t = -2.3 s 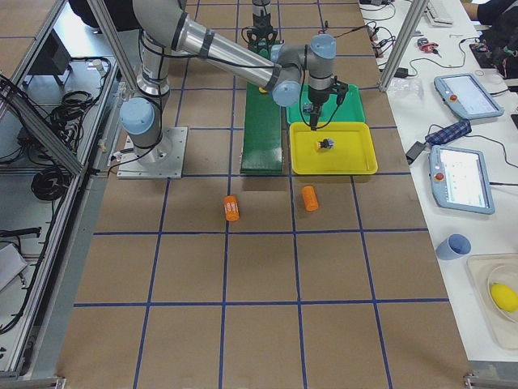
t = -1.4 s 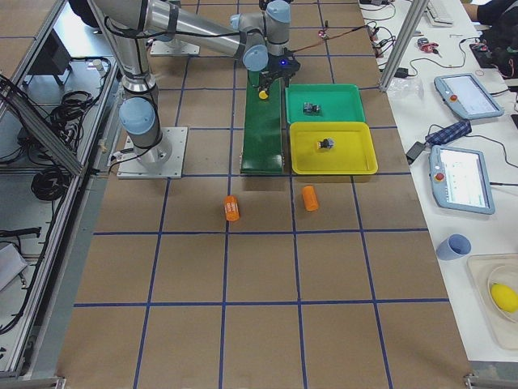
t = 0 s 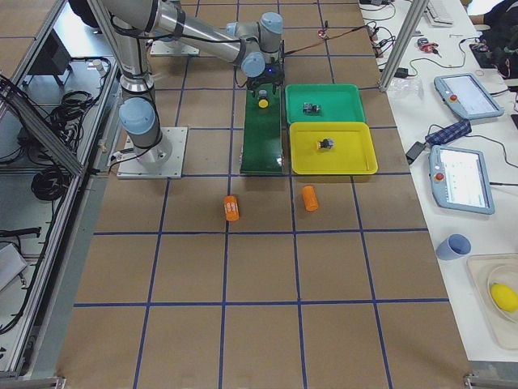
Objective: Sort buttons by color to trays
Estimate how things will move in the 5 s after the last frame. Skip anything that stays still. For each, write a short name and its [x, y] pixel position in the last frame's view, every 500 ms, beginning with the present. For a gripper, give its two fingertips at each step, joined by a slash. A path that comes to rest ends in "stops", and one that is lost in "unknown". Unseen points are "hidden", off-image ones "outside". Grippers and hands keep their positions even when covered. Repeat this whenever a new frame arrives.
yellow push button: [263, 99] [270, 101] [283, 106] [298, 118] [303, 130] [308, 143] stops
robot's left gripper: outside/[273, 1] outside outside outside outside outside outside stops
robot's right gripper: [273, 95]/[254, 97] [270, 99]/[261, 101] [284, 100]/[276, 102] [306, 121]/[298, 124] [314, 132]/[304, 137] [315, 120]/[297, 129] [297, 96]/[278, 103] [283, 85]/[263, 89] [275, 88]/[256, 91] [273, 92]/[254, 95] [270, 96]/[255, 98]

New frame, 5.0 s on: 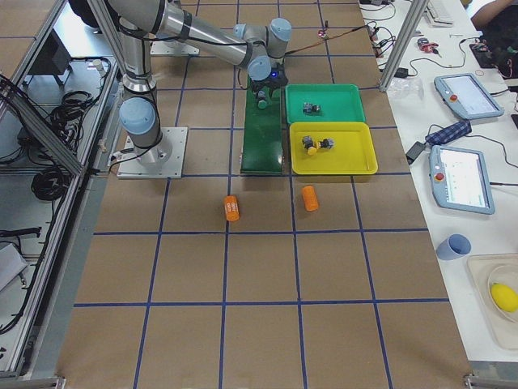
green push button: [261, 100] [275, 93] [286, 91] [294, 100] [300, 107] [300, 110] [299, 113] stops
robot's right gripper: [271, 96]/[255, 98] [272, 95]/[264, 96] [294, 85]/[286, 88] [303, 98]/[297, 102] [304, 103]/[299, 108] [309, 99]/[300, 109] [310, 91]/[301, 102] [293, 74]/[290, 88] [258, 50]/[260, 65] [247, 46]/[247, 63] [246, 49]/[246, 66]

